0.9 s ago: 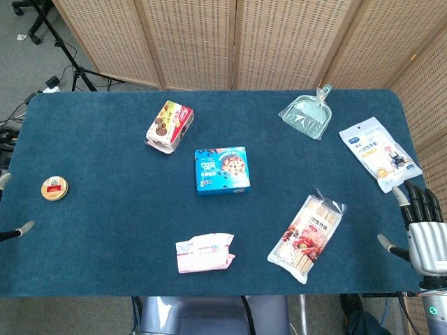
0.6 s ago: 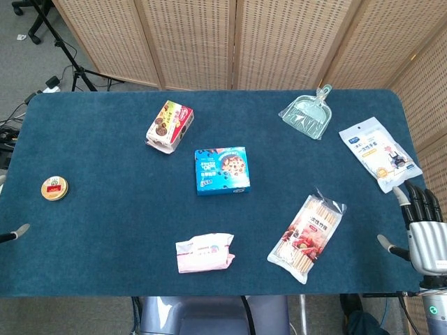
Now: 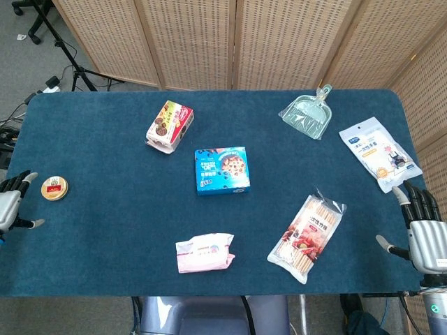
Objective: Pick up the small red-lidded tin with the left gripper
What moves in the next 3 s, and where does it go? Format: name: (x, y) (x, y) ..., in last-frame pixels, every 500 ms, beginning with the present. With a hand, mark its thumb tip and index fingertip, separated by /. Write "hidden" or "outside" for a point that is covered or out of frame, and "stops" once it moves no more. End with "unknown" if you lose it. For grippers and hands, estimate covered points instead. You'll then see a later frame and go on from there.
small round tin with red label: (54, 188) (54, 188) (54, 188) (67, 183) (115, 176) (159, 173) (174, 175)
left hand: (44, 221)/(37, 174) (47, 204)/(39, 162) (61, 202)/(58, 161) (75, 196)/(76, 171) (121, 191)/(126, 165) (162, 187)/(169, 162) (176, 189)/(184, 165)
right hand: (377, 237)/(393, 188) (376, 236)/(392, 187) (374, 237)/(390, 188) (375, 237)/(392, 187) (379, 235)/(396, 186) (382, 233)/(400, 183) (383, 232)/(401, 183)

